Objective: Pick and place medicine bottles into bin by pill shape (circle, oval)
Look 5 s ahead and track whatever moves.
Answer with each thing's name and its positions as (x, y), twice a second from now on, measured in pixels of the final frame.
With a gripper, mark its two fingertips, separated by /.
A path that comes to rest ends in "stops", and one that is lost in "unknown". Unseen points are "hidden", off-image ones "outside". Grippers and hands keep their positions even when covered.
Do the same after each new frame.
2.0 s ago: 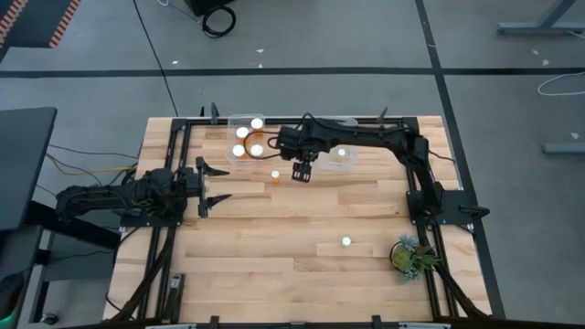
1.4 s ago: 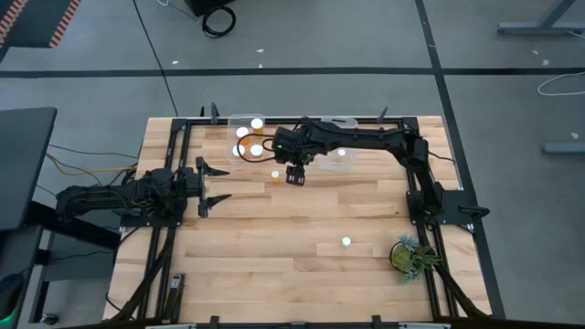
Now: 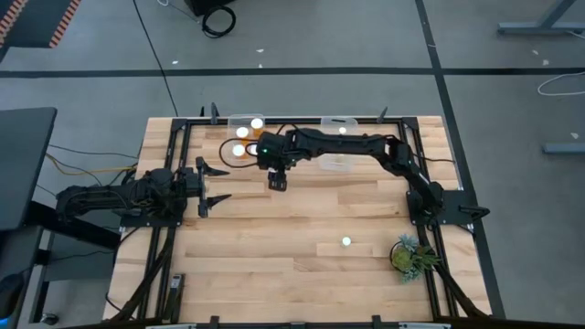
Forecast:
robot's right gripper: (270, 177)/(272, 163) (268, 179)/(269, 166) (268, 182)/(269, 169) (272, 180)/(274, 167) (273, 179)/(274, 168) (274, 178)/(275, 170) (274, 178)/(275, 171) (276, 178)/(276, 171) (277, 174)/(278, 167) (275, 168)/(276, 161) (277, 163)/(278, 156)

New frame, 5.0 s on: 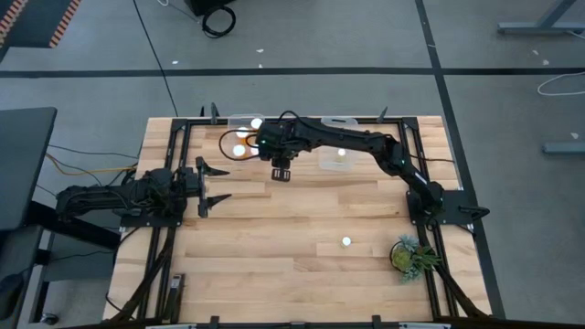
robot's right gripper: (277, 163)/(278, 156) (286, 164)/(287, 156) (297, 152)/(299, 145) (309, 129)/(313, 122) (316, 119)/(320, 112) (320, 123)/(324, 117) (325, 130)/(330, 124) (326, 138)/(330, 132) (326, 143)/(330, 137) (326, 141)/(329, 135) (321, 135)/(324, 129)

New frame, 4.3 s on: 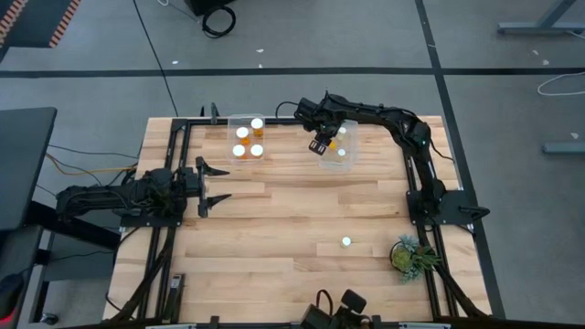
robot's right gripper: (325, 142)/(329, 136) (324, 138)/(328, 132) (323, 136)/(327, 129) (328, 134)/(332, 129) (325, 132)/(330, 127) (325, 137)/(330, 132) (327, 135)/(332, 130) (327, 137)/(334, 130) (328, 138)/(335, 130) stops

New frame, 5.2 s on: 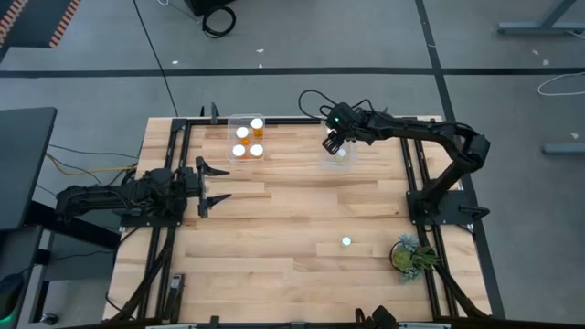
robot's right gripper: (331, 135)/(339, 128) (328, 146)/(334, 137) (324, 174)/(328, 164) (329, 200)/(332, 189) (337, 227)/(338, 214) (345, 235)/(347, 219) (349, 248)/(352, 232) (352, 255)/(356, 239) (348, 253)/(352, 238) (344, 250)/(348, 234) (342, 247)/(345, 235)

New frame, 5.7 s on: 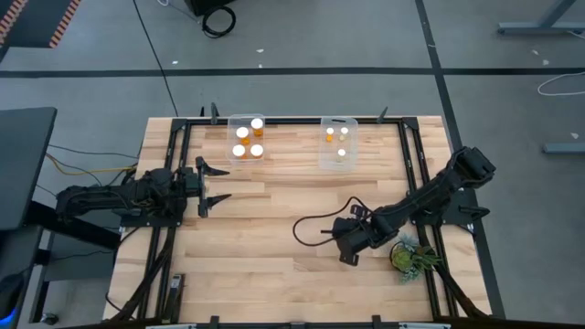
robot's right gripper: (341, 241)/(343, 233) (331, 229)/(333, 221) (325, 213)/(326, 205) (324, 200)/(324, 192) (315, 182)/(315, 174) (316, 159)/(317, 151) (321, 146)/(323, 139) (321, 145)/(323, 138) (324, 147)/(326, 141) (326, 147)/(329, 142) (327, 149)/(331, 143)

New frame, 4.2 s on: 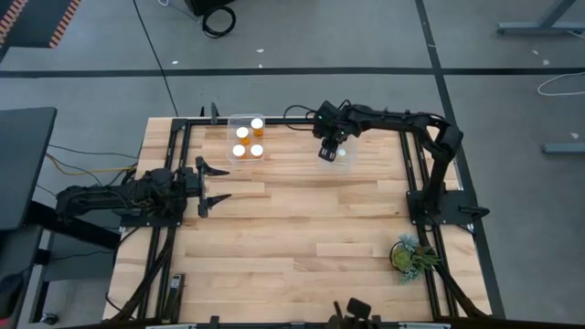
robot's right gripper: (325, 147)/(328, 141) (327, 148)/(330, 142) (327, 149)/(331, 142) (327, 149)/(331, 142) (327, 145)/(331, 138) (328, 143)/(331, 136) (330, 136)/(333, 129) (342, 132)/(345, 124) (352, 130)/(355, 121) (362, 131)/(365, 122) (379, 137)/(380, 127)

